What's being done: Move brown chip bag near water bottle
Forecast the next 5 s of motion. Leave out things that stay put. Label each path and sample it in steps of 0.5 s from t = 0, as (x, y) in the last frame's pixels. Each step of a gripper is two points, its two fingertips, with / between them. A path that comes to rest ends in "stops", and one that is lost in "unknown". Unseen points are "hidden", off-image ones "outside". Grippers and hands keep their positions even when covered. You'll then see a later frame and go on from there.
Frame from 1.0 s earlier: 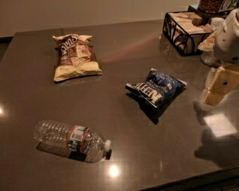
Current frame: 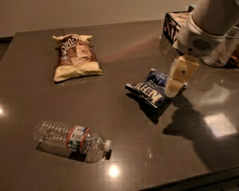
brown and yellow chip bag: (76, 58) (76, 58) (76, 58) (76, 58) (76, 58) (76, 58) (76, 58) (74, 56) (74, 61) (78, 69) (79, 77)
robot gripper: (169, 95)/(174, 46) (141, 87)/(148, 43) (113, 78)/(122, 40) (99, 74)/(106, 40) (86, 71)/(90, 40) (85, 72)/(89, 44) (84, 73)/(88, 47) (87, 68)/(88, 59) (89, 69)/(89, 66) (92, 78)/(93, 74) (93, 87)/(94, 84)

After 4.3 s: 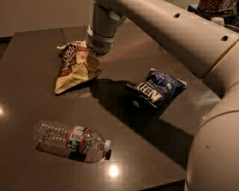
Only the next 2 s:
brown and yellow chip bag: (78, 66) (79, 74) (79, 82) (78, 88) (71, 90)
robot gripper: (91, 75)/(92, 71) (93, 84)/(94, 81) (94, 94)/(95, 90) (93, 101)/(93, 97) (85, 102)/(86, 98)

